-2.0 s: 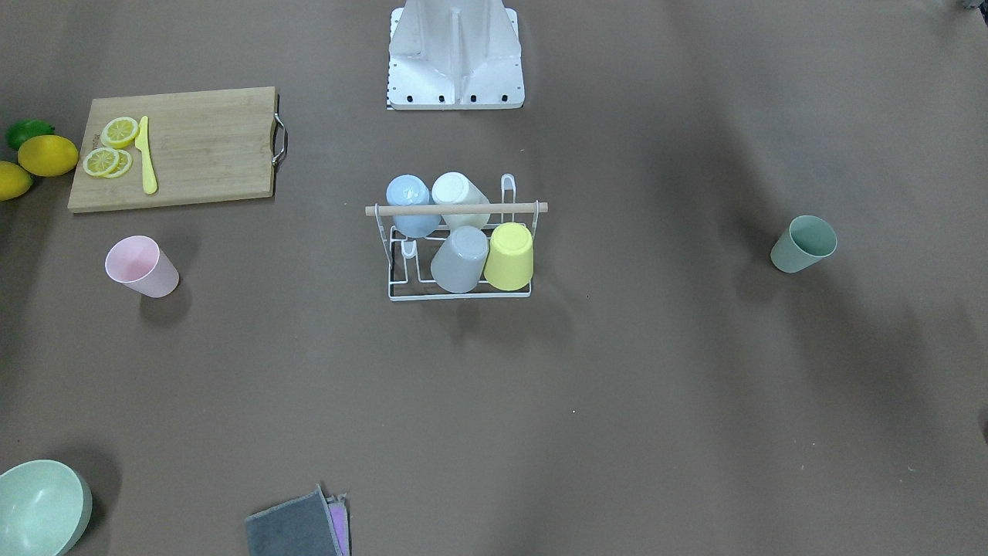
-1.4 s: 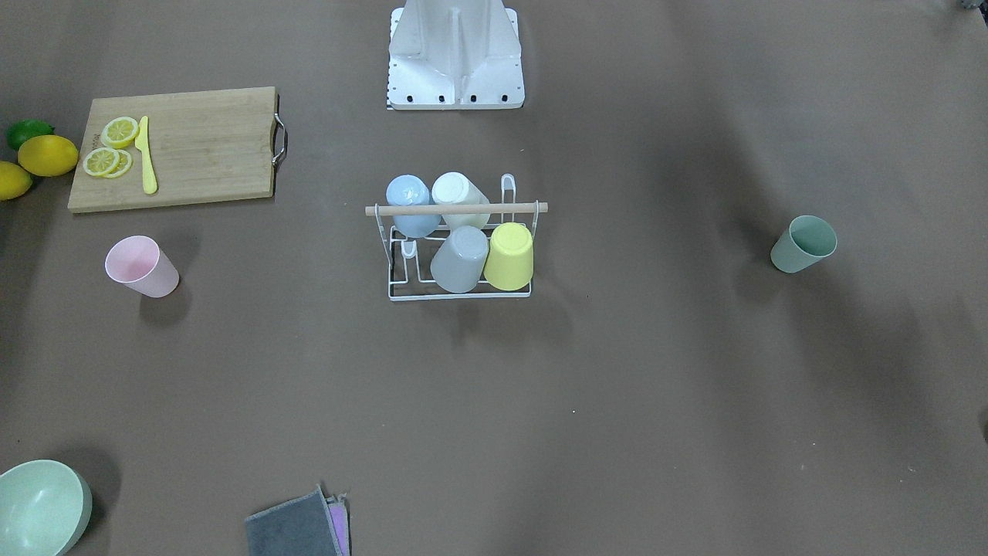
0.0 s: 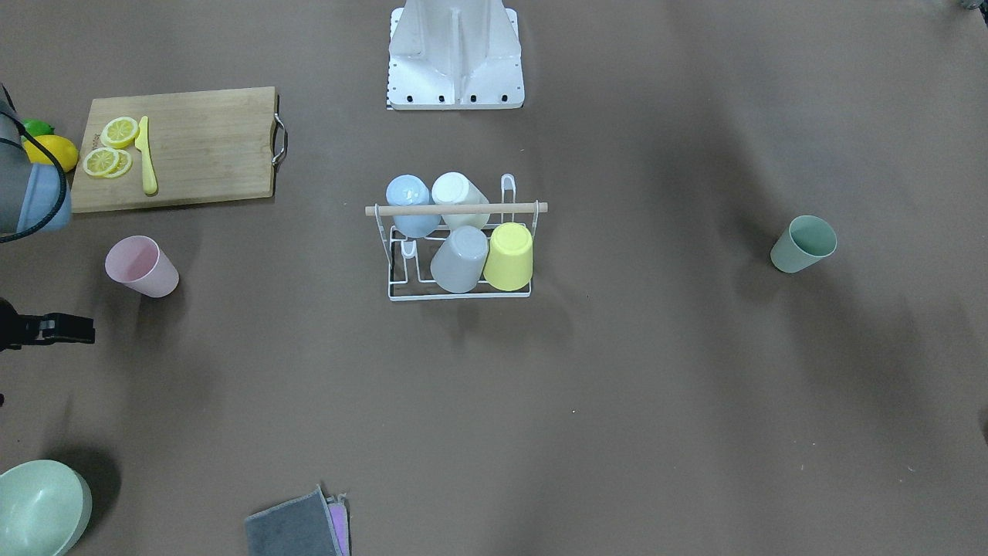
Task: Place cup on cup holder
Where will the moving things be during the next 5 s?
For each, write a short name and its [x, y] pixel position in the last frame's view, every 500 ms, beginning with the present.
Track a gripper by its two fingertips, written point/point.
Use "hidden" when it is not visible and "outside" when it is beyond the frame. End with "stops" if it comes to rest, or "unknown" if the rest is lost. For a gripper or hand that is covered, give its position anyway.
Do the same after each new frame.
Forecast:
robot's left gripper: outside outside outside outside outside outside outside outside outside/[975, 319] [903, 286]/[852, 306] [861, 265]/[808, 280]
robot's right gripper: [89, 337]/[21, 344] [140, 330]/[76, 335] [168, 319]/[108, 328] [170, 310]/[111, 321] [168, 299]/[108, 308] [168, 292]/[109, 301] [170, 290]/[112, 298] [175, 283]/[119, 290] [175, 274]/[122, 281] [178, 271]/[128, 277] [177, 270]/[137, 275]

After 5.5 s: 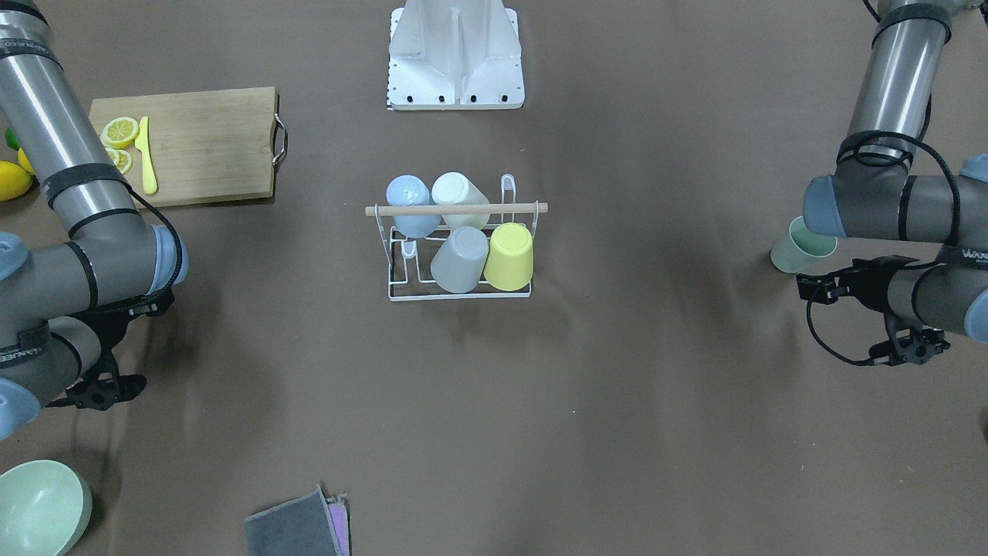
pink cup: hidden [131, 309] [150, 309] [179, 311] [181, 315] [184, 318] [215, 314] [306, 286] [351, 263] [397, 240] [406, 240]
green cup: [803, 244] [803, 244] [803, 244] [802, 244] [800, 243] [797, 242] [806, 252] [841, 298] [861, 347] [880, 396] [820, 346]
robot's left gripper: [853, 255]/[801, 269] [850, 252]/[798, 265] [836, 249]/[785, 259] [831, 240]/[782, 250] [815, 237]/[779, 246] [805, 238]/[771, 246] [825, 256]/[792, 266] [849, 308]/[816, 317] [880, 384]/[848, 390] [916, 417]/[885, 409] [845, 365]/[809, 339]
robot's right gripper: [160, 284]/[119, 292] [159, 298]/[123, 315] [199, 311]/[178, 336] [221, 292]/[221, 325] [197, 291]/[218, 336] [184, 287]/[209, 348] [249, 273]/[262, 331] [336, 238]/[350, 287] [392, 209]/[409, 252] [411, 197]/[429, 236] [412, 196]/[429, 234]

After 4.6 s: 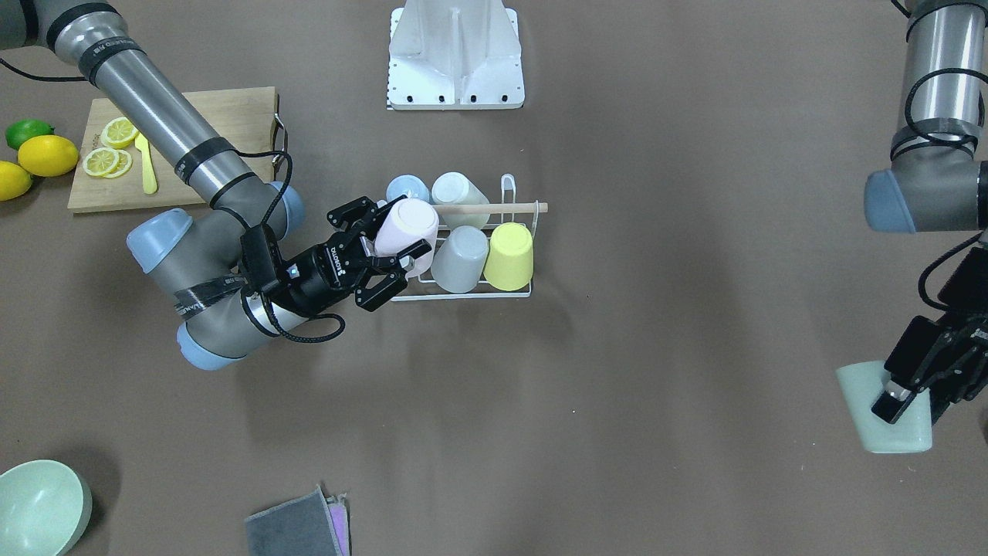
pink cup: [406, 235] [405, 242] [405, 249] stops
green cup: [885, 406] [802, 331] [720, 255] [635, 185] [556, 167] [541, 170] [526, 174] [517, 177] stops
robot's left gripper: [911, 409]/[879, 397] [830, 353]/[795, 324] [775, 260]/[736, 214] [647, 206]/[612, 163] [552, 175]/[520, 137] [537, 176]/[503, 141] [533, 192]/[498, 160] [531, 195]/[496, 163] [531, 197]/[496, 166] [543, 197]/[493, 155] [542, 196]/[493, 154]
robot's right gripper: [412, 196]/[430, 235] [412, 195]/[430, 234] [404, 191]/[428, 246] [383, 205]/[406, 265] [317, 252]/[344, 330] [262, 316]/[294, 377] [258, 365]/[275, 370] [292, 325]/[273, 300] [282, 280]/[243, 257] [219, 264]/[161, 259] [157, 266]/[96, 273]

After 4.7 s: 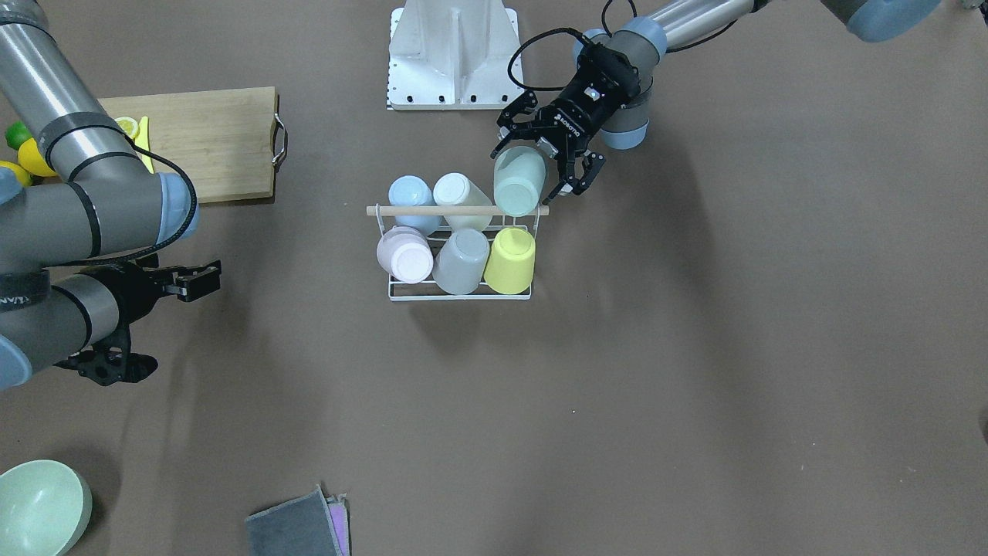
robot's left gripper: [543, 196]/[493, 154] [542, 195]/[493, 153] [580, 198]/[523, 153] [693, 242]/[618, 202] [896, 355]/[805, 339] outside/[947, 394] outside outside outside outside outside
robot's right gripper: [189, 269]/[127, 269] [133, 253]/[74, 265] [95, 237]/[40, 254] [32, 245]/outside outside outside outside outside stops

